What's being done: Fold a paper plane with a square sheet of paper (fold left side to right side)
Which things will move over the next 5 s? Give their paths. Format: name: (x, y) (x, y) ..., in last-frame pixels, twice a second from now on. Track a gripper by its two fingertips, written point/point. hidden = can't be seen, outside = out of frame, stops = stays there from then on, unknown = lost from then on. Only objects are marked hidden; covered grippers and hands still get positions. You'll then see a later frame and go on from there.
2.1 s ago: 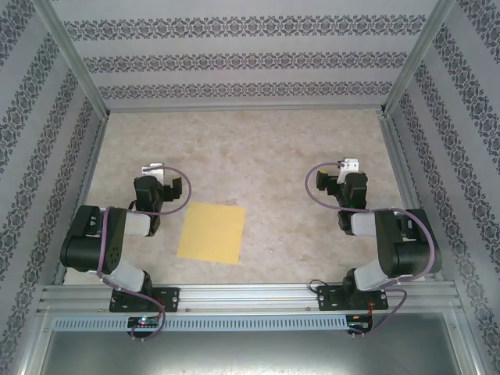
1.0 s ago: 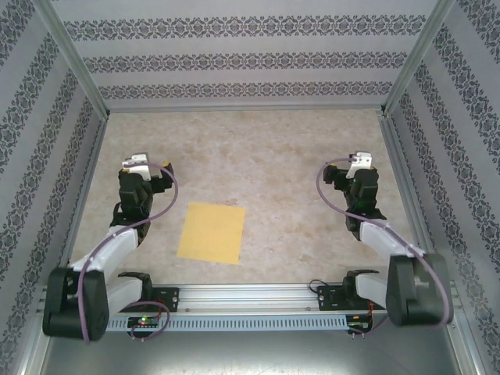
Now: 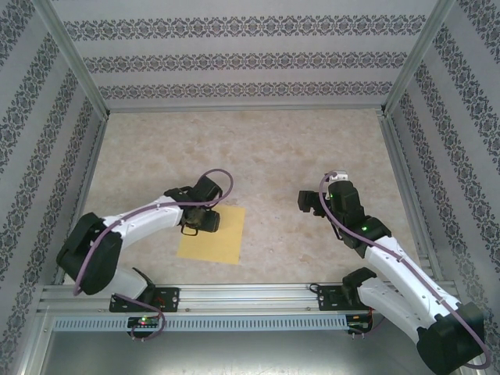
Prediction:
yellow paper sheet: (212, 233) (218, 228) (238, 210) (247, 202) (247, 202) (247, 202) (246, 201) (247, 197) (252, 183) (257, 178) (249, 183)
robot's left gripper: (201, 222)/(213, 225) (214, 223)/(225, 225) (242, 198)/(251, 200) (238, 194)/(252, 198) (223, 208)/(237, 209) (227, 213)/(238, 214) (229, 213)/(237, 214) (226, 210)/(236, 211) (199, 189)/(215, 187) (211, 169)/(222, 177) (222, 172)/(224, 177)
robot's right gripper: (304, 193)/(332, 195) (305, 194)/(333, 195) (305, 194)/(333, 196) (298, 193)/(326, 194) (266, 181)/(290, 180) (250, 183)/(273, 180) (245, 190)/(267, 187) (247, 199)/(258, 197) (249, 185)/(255, 184) (256, 181)/(258, 177) (253, 182)/(256, 177)

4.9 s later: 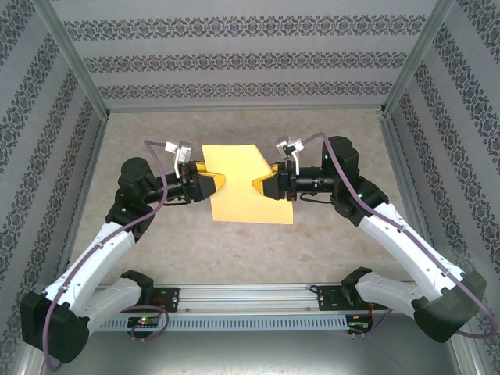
yellow paper sheet: (248, 184) (251, 183) (245, 198) (242, 205) (243, 205) (250, 205) (252, 204) stops
robot's left gripper: (221, 170)/(225, 178) (226, 176)/(227, 176) (225, 198)/(226, 198) (220, 199)/(221, 199) (223, 198)/(227, 197) (237, 197)/(246, 193) (241, 195)/(247, 192) (242, 195)/(247, 193) (238, 193)/(245, 190) (233, 202)/(244, 199) (238, 204)/(248, 202)
robot's right gripper: (253, 184)/(255, 179) (271, 173)/(288, 168) (286, 187)/(292, 187) (266, 205)/(266, 205) (262, 207)/(262, 207) (262, 207)/(262, 207) (258, 194)/(266, 195) (250, 198)/(256, 201) (253, 200)/(253, 200) (263, 204)/(263, 204) (264, 204)/(265, 204)

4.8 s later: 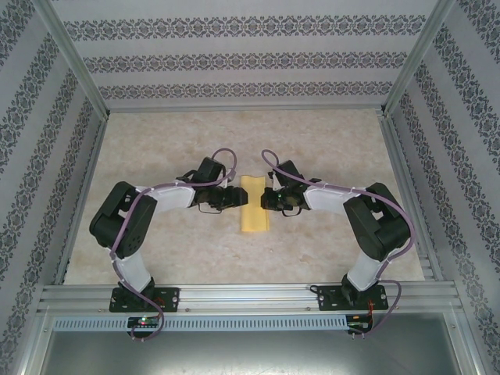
robot's right gripper: (263, 204)/(263, 204) (264, 202)/(268, 203) (280, 196)/(292, 198) (289, 193)/(302, 195) (289, 193)/(304, 196) (286, 190)/(309, 195) (284, 191)/(307, 195) (283, 191)/(307, 196) (282, 193)/(305, 197) (271, 200)/(277, 202) (264, 201)/(268, 202)

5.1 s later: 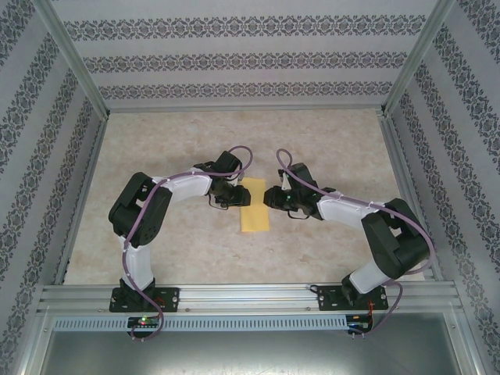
robot's left gripper: (237, 205)/(247, 205) (237, 205)/(247, 205) (237, 205)/(247, 205) (237, 205)/(247, 205) (234, 201)/(246, 202) (248, 195)/(253, 194) (246, 205)/(251, 205) (237, 205)/(242, 204) (247, 202)/(252, 202) (247, 206)/(252, 206) (247, 206)/(252, 206)
robot's right gripper: (265, 199)/(269, 200) (268, 195)/(272, 196) (265, 203)/(265, 203) (264, 207)/(265, 207) (264, 207)/(265, 207) (264, 207)/(265, 207) (265, 207)/(265, 207) (265, 207)/(265, 207) (265, 207)/(265, 207) (267, 206)/(267, 206) (257, 188)/(257, 188)

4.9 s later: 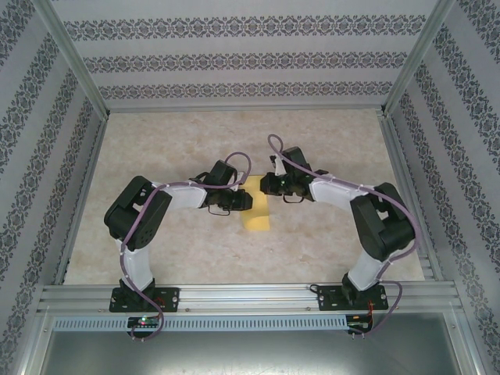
robot's left gripper: (247, 206)/(252, 206) (247, 206)/(252, 206) (248, 207)/(253, 207) (247, 213)/(251, 213) (243, 227)/(247, 228) (249, 217)/(254, 218) (250, 224)/(253, 224) (248, 238)/(250, 238) (254, 220)/(256, 220) (253, 230)/(254, 230) (251, 233)/(252, 233)
robot's right gripper: (261, 187)/(262, 187) (255, 192)/(255, 192) (255, 192)/(255, 192) (255, 193)/(255, 193) (255, 193)/(256, 193) (256, 193)/(256, 193) stops

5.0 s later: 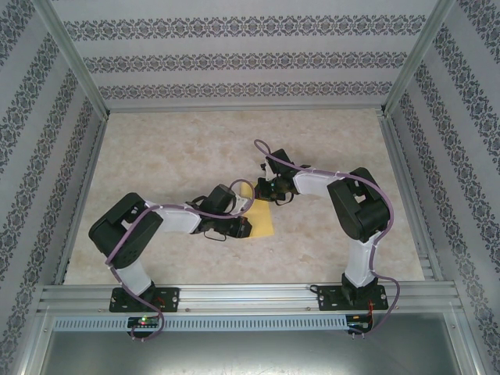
robot's left gripper: (251, 233)/(252, 233) (247, 241)/(248, 241) (250, 219)/(250, 219) (252, 220)/(253, 220) (253, 220)/(253, 220) (253, 220)/(254, 220) (254, 211)/(255, 211) (250, 207)/(251, 207) (247, 202)/(249, 202) (245, 189)/(246, 189) (237, 176)/(239, 176)
robot's right gripper: (257, 196)/(258, 197) (257, 197)/(257, 197) (257, 197)/(257, 197) (257, 196)/(258, 196) (265, 190)/(266, 190) (270, 224)/(270, 224) (270, 225)/(271, 225) (271, 225)/(271, 225) (271, 225)/(271, 225) (268, 222)/(268, 222) (268, 221)/(268, 221)

